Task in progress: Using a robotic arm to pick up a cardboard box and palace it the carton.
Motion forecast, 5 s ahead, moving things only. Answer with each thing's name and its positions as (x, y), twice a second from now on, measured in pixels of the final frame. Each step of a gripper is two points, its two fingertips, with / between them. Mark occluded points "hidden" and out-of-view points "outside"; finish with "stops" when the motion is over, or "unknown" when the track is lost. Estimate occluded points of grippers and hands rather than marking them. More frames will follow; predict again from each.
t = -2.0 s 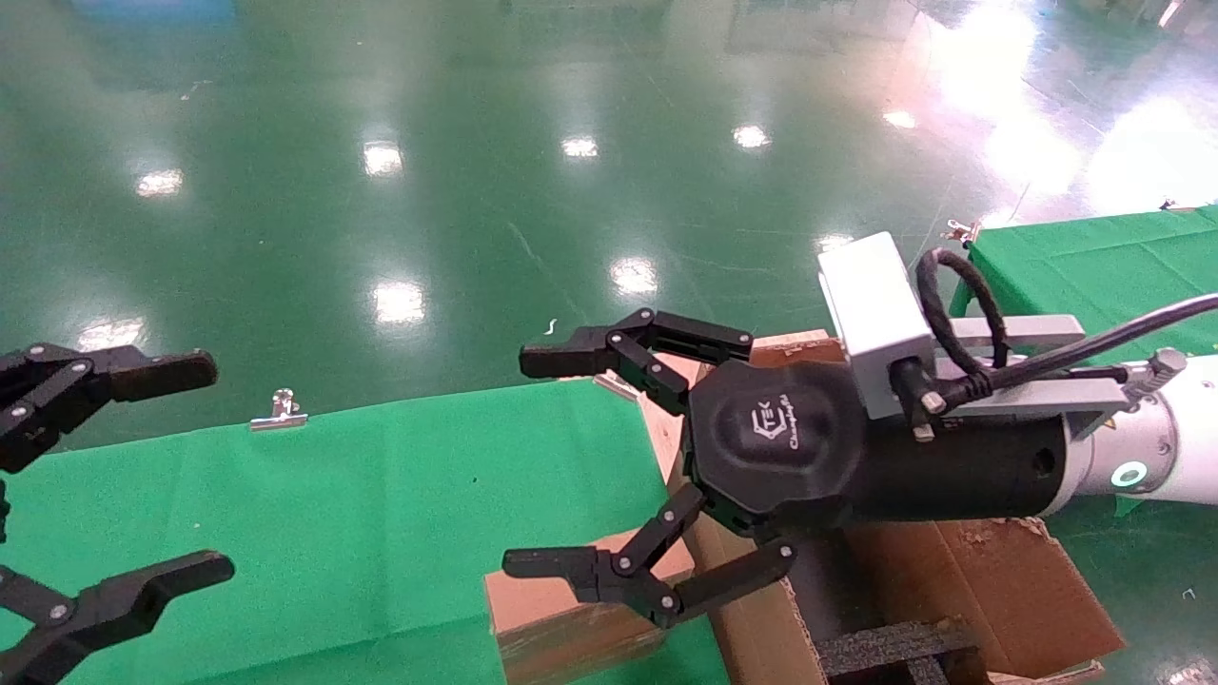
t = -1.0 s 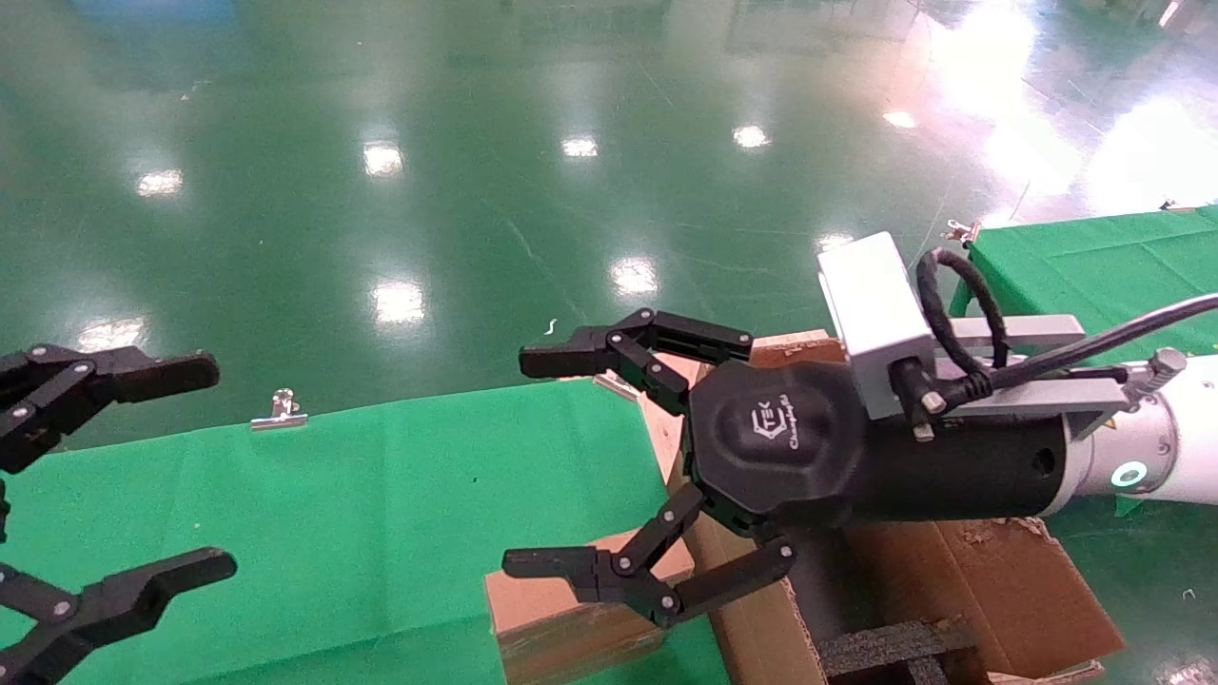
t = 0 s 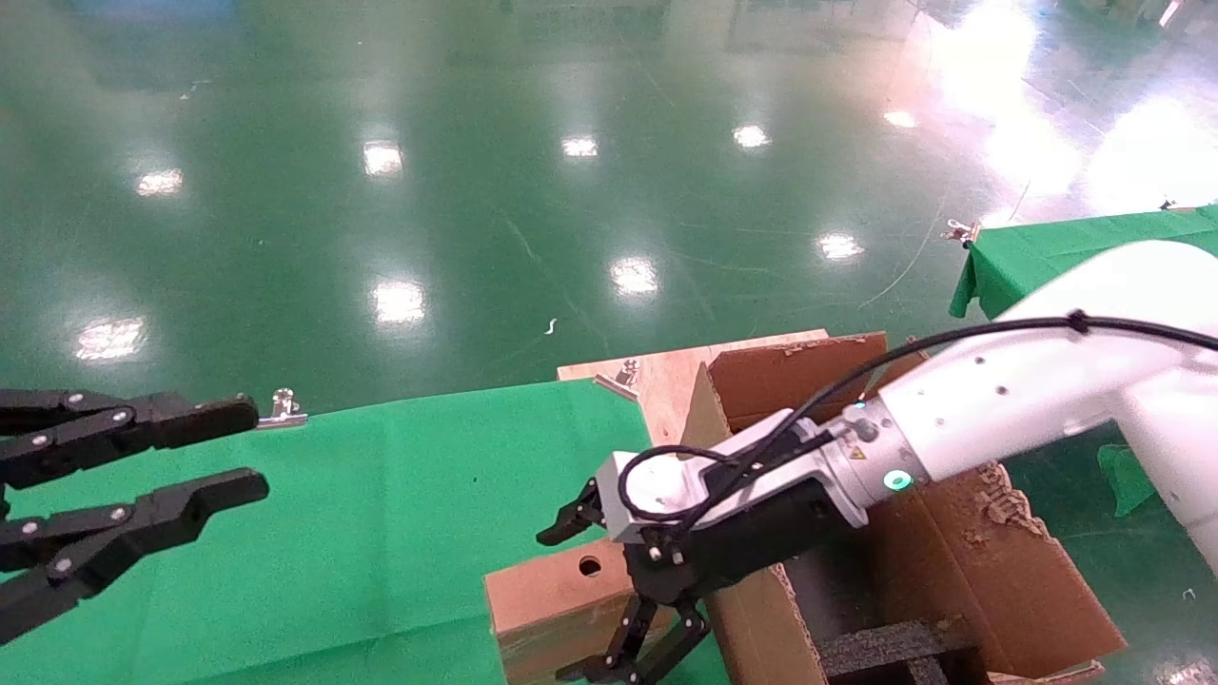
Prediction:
small brown cardboard box: (588, 609) (588, 609) (588, 609) (588, 609) (588, 604) (623, 552) (710, 437) (797, 322) (850, 336) (895, 383) (940, 430)
robot's left gripper: (158, 500)/(148, 420) (163, 468)/(160, 446) (163, 461)/(162, 452) (163, 474)/(158, 440) (154, 512)/(141, 412) (132, 551)/(115, 390) (123, 563)/(105, 384) stops
robot's right gripper: (559, 645)/(544, 537) (593, 617)/(563, 526) (607, 613)/(570, 530) (603, 610)/(570, 535) (590, 598)/(570, 552) (585, 492)/(578, 468) (643, 317)/(639, 293) (781, 269)/(781, 247) (923, 349)/(926, 329) (950, 401)/(953, 382) (952, 394)/(956, 377)

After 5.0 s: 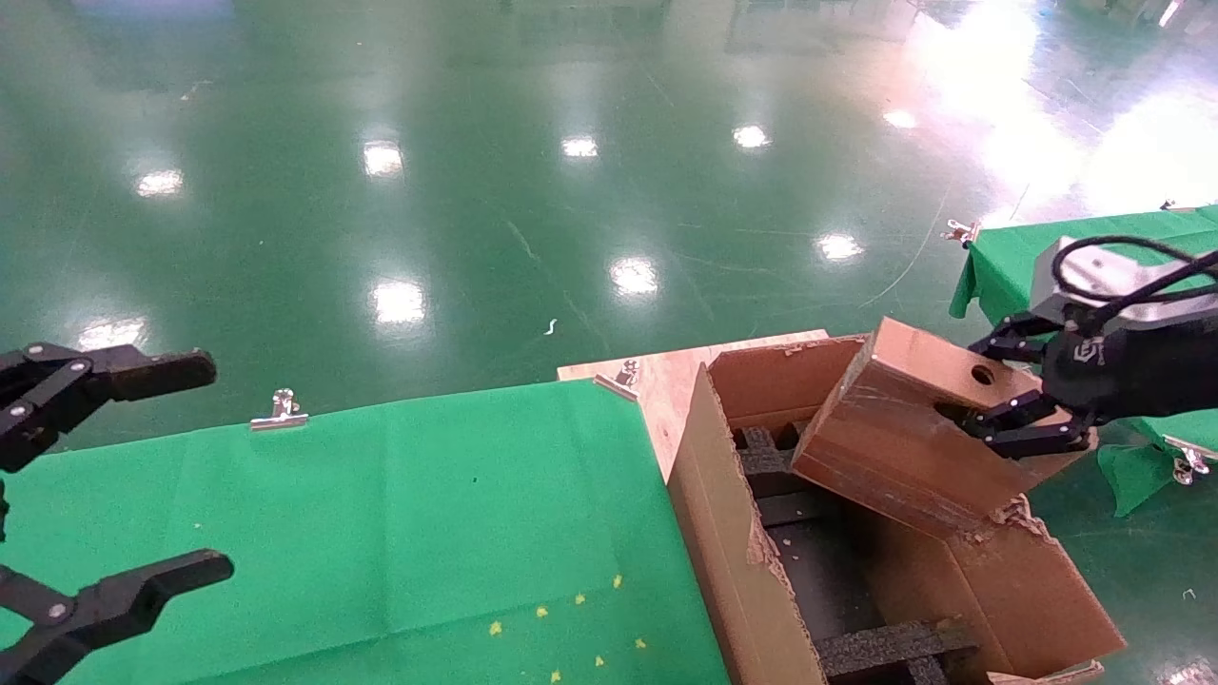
small brown cardboard box: (940, 430) (959, 431) (969, 449) (972, 475) (966, 494) (950, 506) (929, 522) (917, 533) (907, 544) stops
robot's right gripper: (952, 394)/(956, 377) (960, 385)/(973, 375) (966, 402)/(981, 396) (970, 434)/(986, 429) (958, 448)/(974, 443) (944, 467)/(960, 462) (918, 494)/(933, 490) (904, 511)/(917, 506) (894, 530)/(905, 526) (888, 528)/(902, 524) (880, 515)/(912, 505)

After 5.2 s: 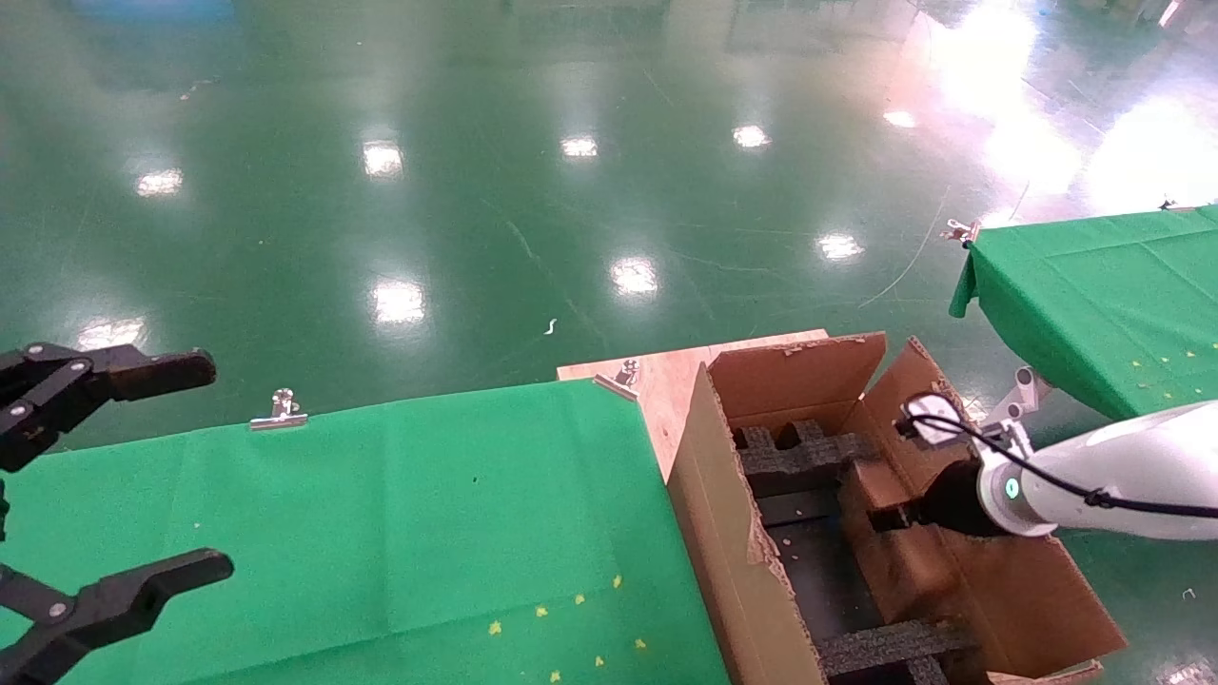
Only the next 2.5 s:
small brown cardboard box: (896, 544) (881, 563) stops
robot's right gripper: (877, 501)/(919, 488) (837, 399)/(894, 380) (751, 309)/(810, 279) (729, 305)/(787, 274) (669, 357)/(719, 316) (597, 414)/(638, 355)

